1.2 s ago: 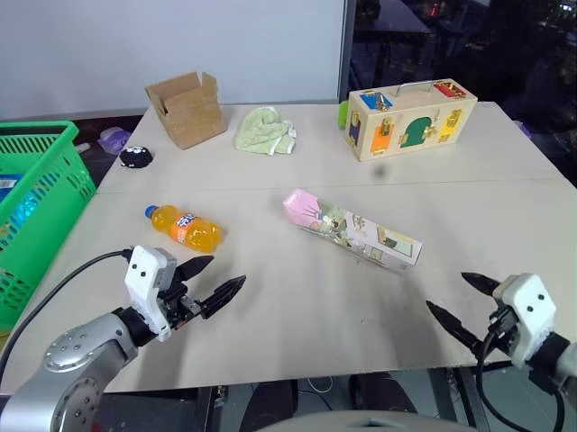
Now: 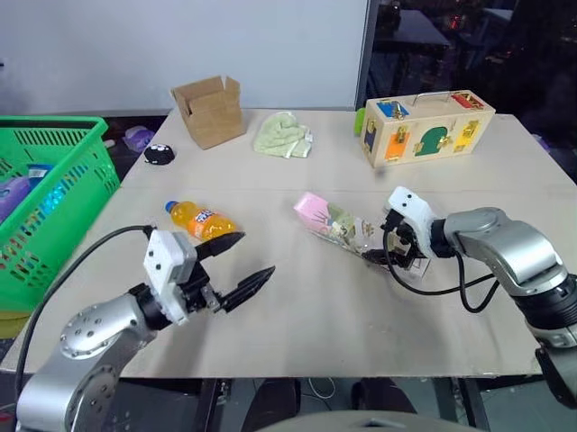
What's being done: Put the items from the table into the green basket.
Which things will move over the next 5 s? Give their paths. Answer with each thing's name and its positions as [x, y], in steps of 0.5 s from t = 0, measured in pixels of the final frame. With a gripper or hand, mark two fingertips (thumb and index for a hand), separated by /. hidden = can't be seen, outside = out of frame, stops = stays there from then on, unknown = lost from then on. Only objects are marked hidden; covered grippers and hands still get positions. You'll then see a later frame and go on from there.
pink doll box: [362, 234] [365, 231] [349, 222] [312, 210] [281, 201] [212, 175] [78, 145] [15, 161] [27, 171] [65, 156] [68, 167]
orange soda bottle: [204, 222] [205, 223] [203, 224] [201, 224] [201, 224] [204, 223] [225, 215] [244, 207] [237, 210] [227, 213] [219, 215]
left gripper: [245, 234]/[275, 266] [264, 228]/[292, 258] [277, 229]/[303, 248] [291, 219]/[309, 220] [293, 204]/[302, 202] [231, 182]/[238, 181] [94, 158]/[101, 157] [14, 157]/[21, 158] outside [124, 169]/[156, 157] [200, 223]/[225, 202]
right gripper: [362, 255]/[379, 229] [367, 251]/[381, 230] [356, 244]/[367, 230] [323, 242]/[334, 233] [313, 243]/[327, 226] [314, 232]/[330, 196] [272, 218]/[288, 173] [247, 205]/[267, 162] [258, 203]/[279, 164] [285, 208]/[305, 170] [317, 215]/[335, 177]
human hand: outside outside outside outside outside outside outside [55, 46]/[67, 53] [34, 50]/[47, 57] [14, 57]/[29, 63] [13, 60]/[27, 67]

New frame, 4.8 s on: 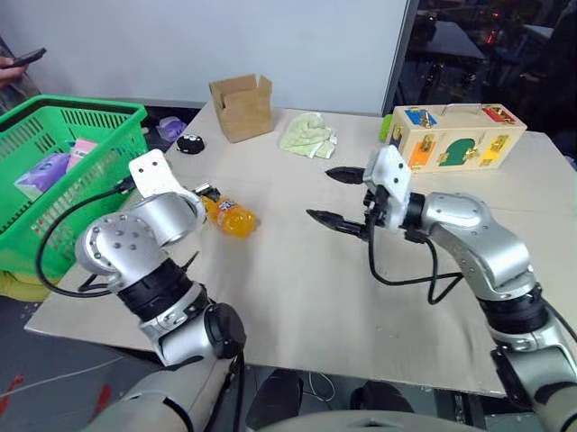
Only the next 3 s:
pink doll box: [76, 164] [56, 171] [52, 172] [48, 174] [58, 168] [48, 199] [38, 206]
orange soda bottle: [225, 213] [211, 219] [132, 173] [53, 126] hidden hidden hidden
left gripper: [200, 220]/[225, 200] [200, 227]/[225, 205] [120, 185]/[152, 172] [39, 143]/[79, 139] outside outside [221, 163]/[255, 178]
right gripper: [306, 211]/[325, 172] [334, 221]/[350, 184] [309, 220]/[326, 179] [285, 218]/[302, 175] [249, 205]/[268, 157] [235, 202]/[255, 150] [321, 201]/[346, 169]

